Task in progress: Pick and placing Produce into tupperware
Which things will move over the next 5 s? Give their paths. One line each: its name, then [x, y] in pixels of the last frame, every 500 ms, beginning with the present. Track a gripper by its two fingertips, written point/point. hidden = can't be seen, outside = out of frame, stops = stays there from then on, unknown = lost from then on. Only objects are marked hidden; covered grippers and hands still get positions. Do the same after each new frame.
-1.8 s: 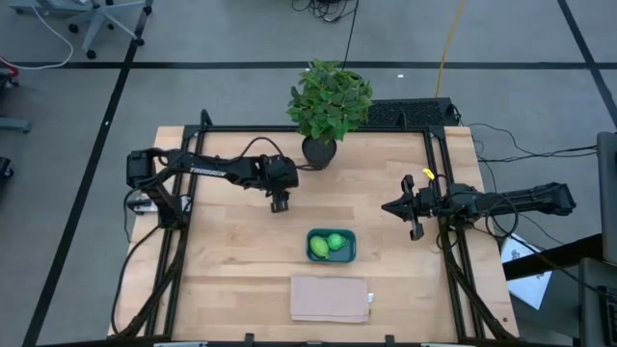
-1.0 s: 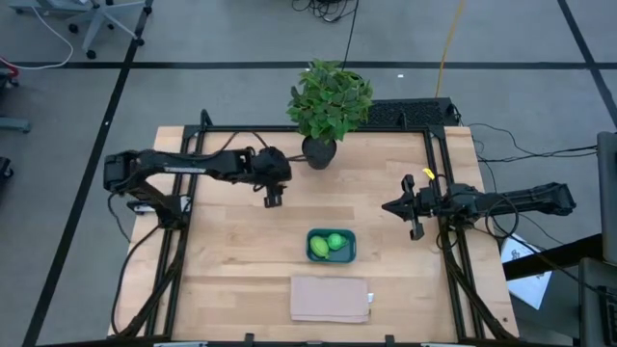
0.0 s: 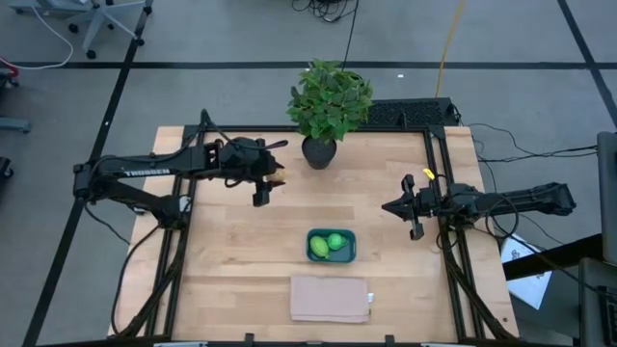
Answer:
tan potato: [277, 174] [277, 174] [289, 206] [280, 227] [265, 247] hidden hidden hidden hidden hidden hidden
robot's left gripper: [284, 168]/[285, 182] [284, 168]/[285, 182] [293, 175]/[293, 190] [292, 176]/[294, 191] [273, 191]/[274, 204] [258, 222]/[260, 236] [255, 236]/[257, 258] [256, 232]/[261, 254] [267, 233]/[260, 255] [275, 229]/[259, 241] [274, 224]/[261, 240]

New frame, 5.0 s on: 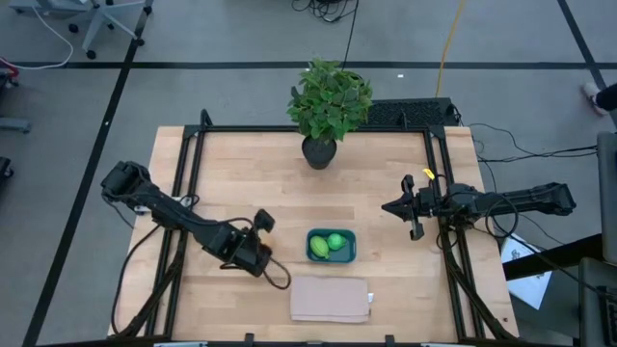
robot's left gripper: [274, 224]/[261, 240] [263, 225]/[263, 248] [268, 231]/[281, 248] [263, 237]/[281, 247] [257, 236]/[277, 249] [261, 239]/[279, 253] [259, 236]/[277, 250] [258, 236]/[276, 250] [258, 240]/[275, 255] [259, 241]/[274, 255] [262, 245]/[270, 253]

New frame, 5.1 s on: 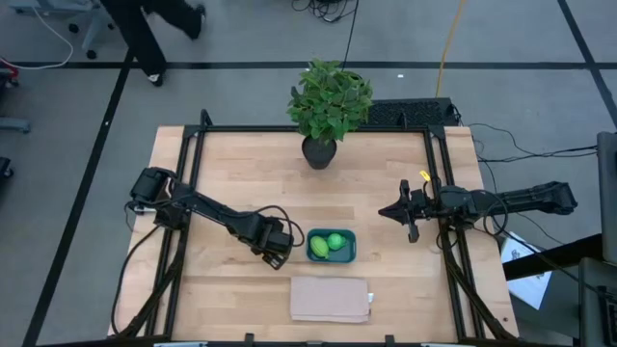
tan potato: hidden hidden hidden hidden hidden hidden [327, 232] [336, 241] [341, 250] [345, 248] hidden
robot's left gripper: [262, 246]/[270, 253] [262, 246]/[270, 254] [275, 241]/[282, 250] [295, 228]/[302, 240] [300, 225]/[306, 237] [309, 225]/[316, 237] [327, 229]/[332, 240] [339, 240]/[343, 251] [340, 246]/[342, 259] [344, 243]/[347, 256] [342, 249]/[345, 262]

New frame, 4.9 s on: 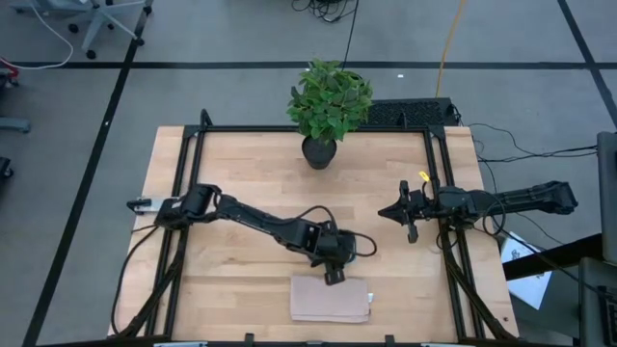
robot's left gripper: [342, 249]/[345, 262] [339, 247]/[341, 260] [339, 248]/[340, 261] [340, 248]/[339, 262] [341, 249]/[340, 262] [340, 252]/[339, 265] [340, 252]/[339, 266] [340, 251]/[338, 269] [338, 238]/[336, 256] [310, 233]/[311, 234] [292, 213]/[292, 214]

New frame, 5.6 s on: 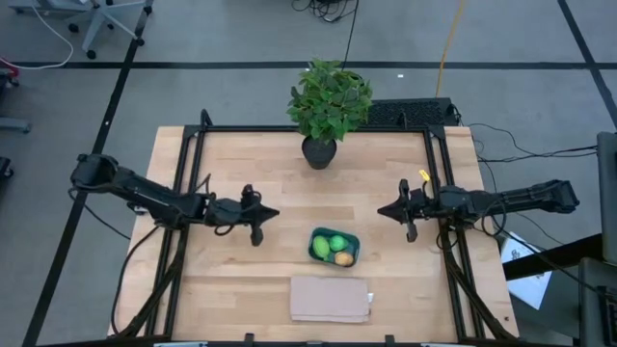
robot's left gripper: [279, 213]/[279, 213] [294, 231]/[294, 231] [306, 238]/[306, 238] [310, 244]/[310, 244] [310, 247]/[310, 247] [310, 251]/[310, 251] [310, 252]/[310, 252] [309, 249]/[309, 249] [309, 247]/[309, 247] [318, 253]/[318, 253] [317, 255]/[317, 255]
robot's right gripper: [378, 211]/[378, 211] [379, 232]/[379, 232] [379, 244]/[379, 244] [375, 247]/[375, 247] stops

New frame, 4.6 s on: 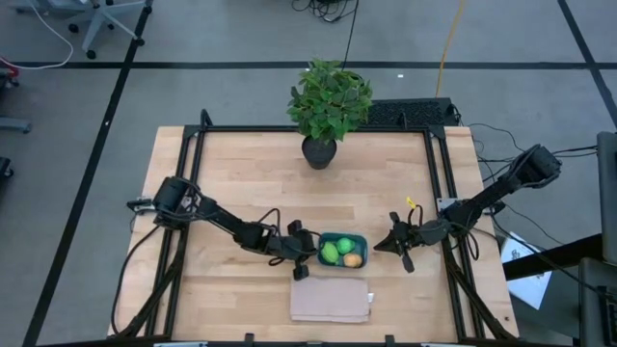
robot's left gripper: [317, 253]/[317, 253] [317, 255]/[317, 255] [318, 258]/[318, 258] [317, 258]/[317, 258] [320, 257]/[320, 257] [318, 257]/[318, 257] [307, 246]/[307, 246] [304, 225]/[304, 225] [285, 212]/[285, 212] [272, 204]/[272, 204] [251, 181]/[251, 181]
robot's right gripper: [374, 248]/[374, 248] [374, 248]/[374, 248] [374, 248]/[374, 248] [373, 246]/[373, 246] [373, 246]/[373, 246] [373, 246]/[373, 246] [375, 243]/[375, 243] [374, 226]/[374, 226] [379, 214]/[379, 214] [384, 212]/[384, 212] [389, 210]/[389, 210]

